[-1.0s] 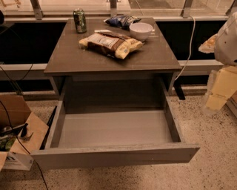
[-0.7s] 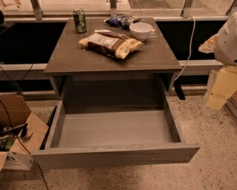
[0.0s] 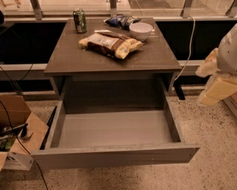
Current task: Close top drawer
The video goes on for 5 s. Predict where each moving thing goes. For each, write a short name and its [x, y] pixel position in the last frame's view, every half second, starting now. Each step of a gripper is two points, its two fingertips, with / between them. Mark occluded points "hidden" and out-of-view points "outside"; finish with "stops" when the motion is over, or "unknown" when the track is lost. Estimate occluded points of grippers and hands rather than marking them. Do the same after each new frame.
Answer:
gray wooden drawer: [115, 121] [115, 121] [115, 121] [115, 121] [115, 121] [115, 121] [115, 120] [115, 118] [114, 117] [114, 116] [114, 114]
robot gripper with yellow fingers: [197, 73]/[199, 104] [197, 101]/[199, 114] [197, 130]/[198, 136] [196, 138]/[198, 145] [190, 146]/[193, 152] [183, 154]/[186, 159] [173, 153]/[176, 158] [164, 148]/[167, 153] [160, 145]/[163, 150] [159, 145]/[162, 150] [157, 143]/[159, 148]

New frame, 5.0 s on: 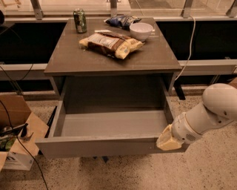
gray wooden drawer: [114, 114] [114, 114] [114, 112] [114, 109] [114, 107] [114, 104] [113, 101] [113, 96] [113, 92] [113, 90] [113, 86]
robot gripper with yellow fingers: [157, 143]/[159, 148] [156, 143]/[159, 148] [155, 142]/[158, 147] [153, 139]/[156, 144] [150, 135]/[152, 139] [147, 130]/[149, 134] [145, 126]/[147, 130] [144, 122]/[145, 126] [142, 116]/[144, 119] [141, 106]/[143, 110] [141, 104]/[142, 108]

